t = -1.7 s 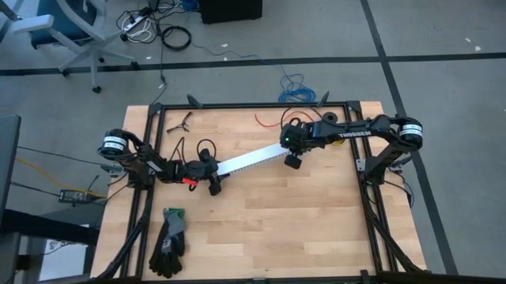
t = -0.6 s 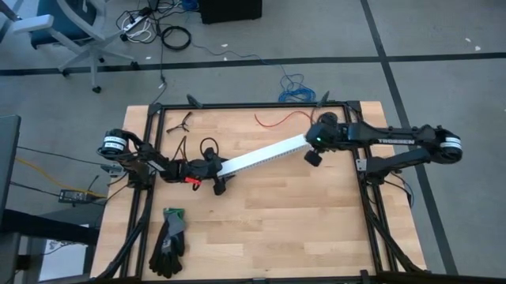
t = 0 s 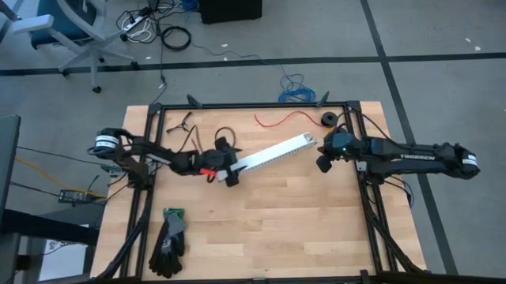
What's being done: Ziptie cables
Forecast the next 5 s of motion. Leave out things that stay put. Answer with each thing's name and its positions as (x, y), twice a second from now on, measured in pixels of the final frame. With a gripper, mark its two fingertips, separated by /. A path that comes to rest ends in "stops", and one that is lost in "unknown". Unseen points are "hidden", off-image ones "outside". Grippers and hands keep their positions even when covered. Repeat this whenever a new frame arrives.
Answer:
white slotted cable duct: (266, 157) (266, 157) (266, 157) (265, 158) (264, 160) (258, 160) (247, 161) stops
robot's left gripper: (242, 151)/(247, 166) (265, 145)/(268, 160) (279, 144)/(281, 158) (283, 141)/(285, 154) (283, 146)/(285, 159) (270, 153)/(269, 166) (253, 158)/(251, 170) stops
robot's right gripper: (318, 149)/(318, 149) (317, 144)/(320, 141) (311, 147)/(319, 138) (310, 149)/(318, 139) (310, 149)/(318, 140) (309, 151)/(318, 140) (303, 163)/(309, 153) (304, 167)/(309, 155) (299, 165)/(305, 153) (299, 169)/(304, 157) (299, 175)/(304, 159)

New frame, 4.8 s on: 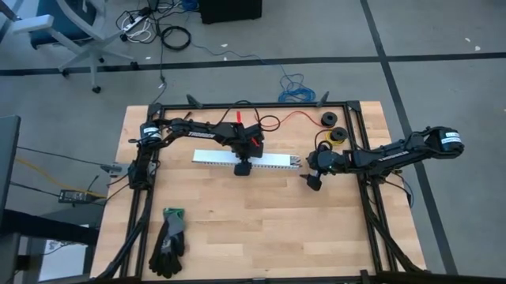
robot's left gripper: (252, 156)/(251, 168) (254, 155)/(252, 167) (254, 155)/(253, 167) (253, 156)/(251, 168) (252, 155)/(249, 167) (254, 154)/(252, 166) (258, 152)/(255, 165) (277, 152)/(273, 166) (278, 153)/(276, 164) (278, 153)/(278, 158) (277, 159)/(277, 159)
robot's right gripper: (300, 175)/(305, 159) (298, 174)/(303, 158) (294, 170)/(298, 154) (290, 172)/(294, 157) (287, 171)/(291, 157) stops

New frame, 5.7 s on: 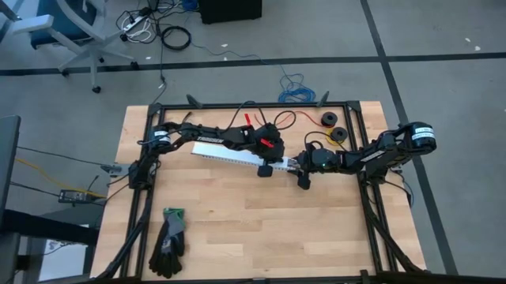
robot's left gripper: (282, 161)/(282, 161) (287, 159)/(287, 159) (277, 161)/(277, 161) (287, 160)/(287, 160) (272, 161)/(272, 161) (272, 162)/(272, 162) (280, 159)/(280, 159) (269, 158)/(269, 158) (283, 161)/(283, 161) (269, 162)/(269, 162) (281, 163)/(281, 163)

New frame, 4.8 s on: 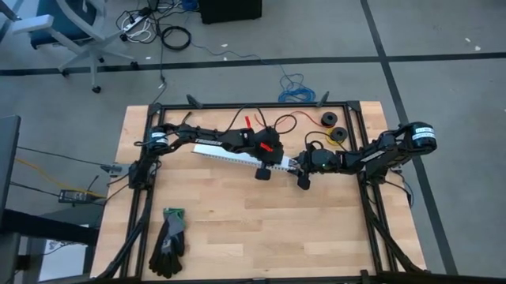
robot's left gripper: (280, 164)/(280, 164) (278, 159)/(278, 159) (276, 165)/(276, 165) (267, 156)/(267, 156) (283, 165)/(283, 165) (277, 163)/(277, 163) (283, 161)/(283, 161) (280, 163)/(280, 163) (275, 156)/(275, 156) (286, 163)/(286, 163) (277, 162)/(277, 162)

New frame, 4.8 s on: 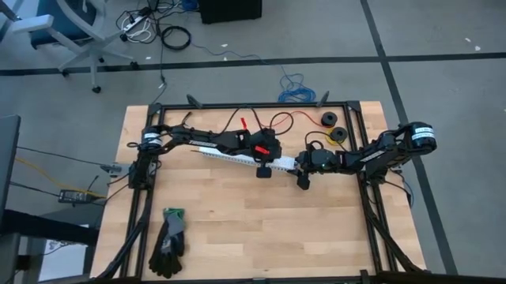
robot's left gripper: (281, 158)/(281, 158) (284, 163)/(284, 164) (286, 164)/(286, 164) (282, 150)/(282, 151) (257, 137)/(257, 137) (229, 140)/(229, 140) (215, 138)/(215, 138) (202, 142)/(202, 142) (196, 146)/(196, 146) (196, 148)/(196, 148) (197, 150)/(197, 150)
robot's right gripper: (288, 170)/(290, 161) (287, 170)/(290, 161) (287, 171)/(291, 159) (289, 166)/(293, 152) (302, 158)/(304, 150) (305, 154)/(305, 153) (314, 151)/(314, 151) (321, 151)/(321, 151) (323, 150)/(323, 150) (318, 146)/(318, 146) (316, 149)/(316, 149)

